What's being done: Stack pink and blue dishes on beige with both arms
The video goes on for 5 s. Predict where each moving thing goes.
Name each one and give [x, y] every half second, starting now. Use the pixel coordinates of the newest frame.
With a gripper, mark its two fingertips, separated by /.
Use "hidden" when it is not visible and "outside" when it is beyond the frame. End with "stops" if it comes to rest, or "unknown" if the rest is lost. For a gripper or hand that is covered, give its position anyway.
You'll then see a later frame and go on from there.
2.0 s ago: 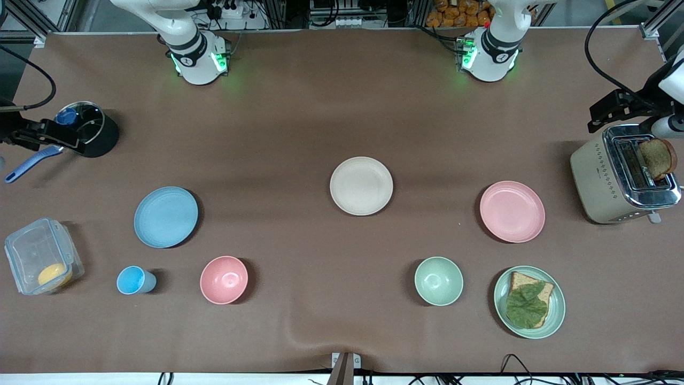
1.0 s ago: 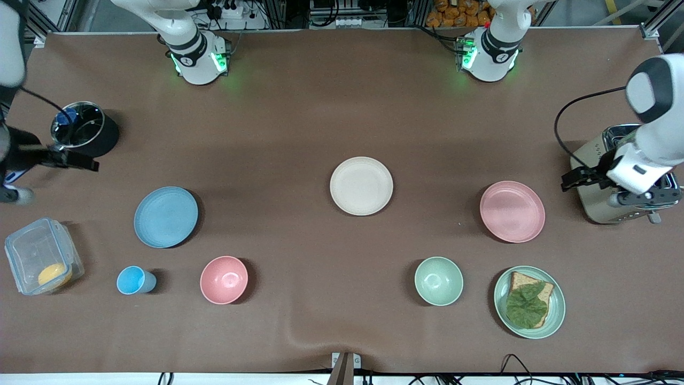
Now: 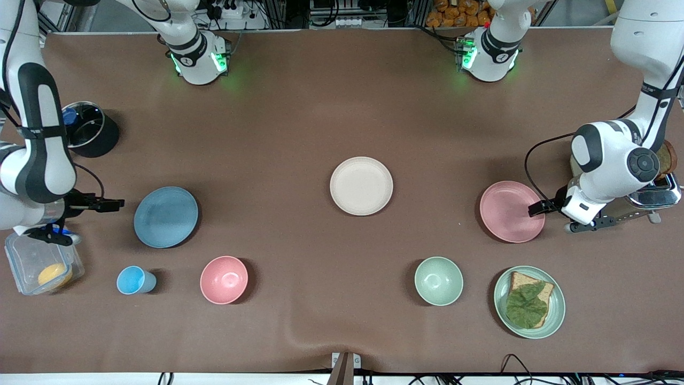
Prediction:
pink plate: [512, 212] [512, 212] [512, 212] [513, 212] [513, 210] [457, 186] [397, 178] [370, 180] [359, 181] stops
blue plate: [166, 217] [166, 217] [166, 217] [166, 217] [165, 217] [165, 218] [168, 218] [169, 218] [168, 218] [167, 216] [184, 213]
robot's left gripper: [532, 215]/[558, 210] [536, 214]/[561, 208] [534, 213]/[552, 209] [541, 213]/[543, 212] [551, 207]/[552, 207] [494, 189]/[496, 190] [421, 178]/[422, 179] [398, 182]/[399, 182] [389, 182]/[391, 182] [389, 182]/[392, 182] [396, 195]/[419, 194]
robot's right gripper: [94, 197]/[121, 203] [118, 203]/[141, 209] [123, 206]/[147, 211] [131, 210]/[153, 214] [140, 212]/[145, 213] [140, 211]/[144, 212] [140, 213]/[142, 213] [140, 213]/[142, 213] [137, 214]/[139, 214] [136, 212]/[137, 212] [137, 208]/[138, 208]

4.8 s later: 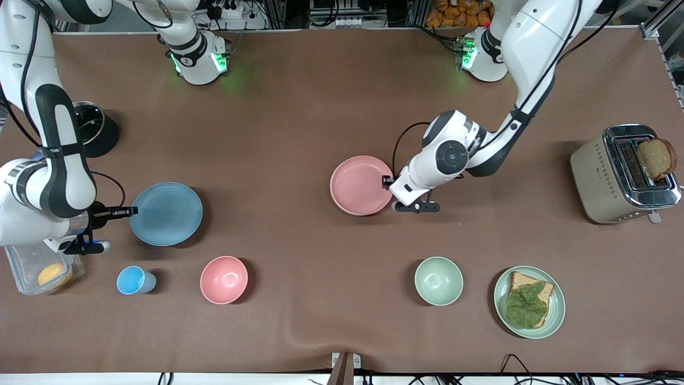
blue plate: [167, 214] [207, 212] [256, 206] [316, 192] [347, 183] [353, 181] [359, 179] stops
robot's left gripper: [387, 186]/[401, 186] [450, 202]/[482, 197] [534, 177]/[573, 170] [592, 153]/[638, 150] [586, 143]/[633, 140] [583, 142]/[630, 140] stops
robot's right gripper: [135, 210]/[136, 210] [152, 204]/[154, 204] [235, 197]/[236, 197] [286, 179]/[287, 180] [321, 168]/[322, 169] [331, 166]/[333, 166] [335, 163]/[336, 163] [334, 165]/[335, 165] [334, 168]/[343, 172] [306, 166]/[328, 177] [228, 183]/[253, 189]

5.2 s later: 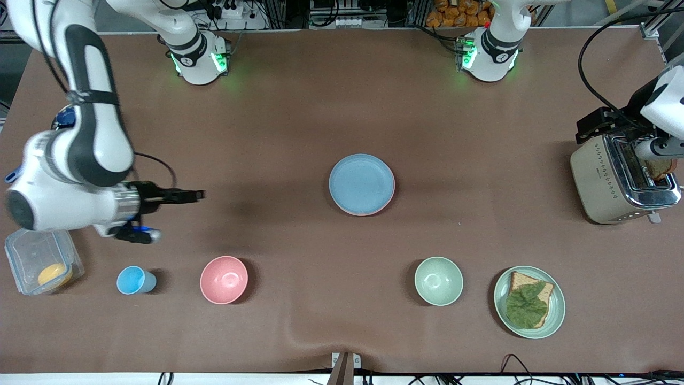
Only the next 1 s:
robot's right gripper: [178, 191]/[203, 193] [87, 170]/[124, 167] [61, 149]/[102, 145]

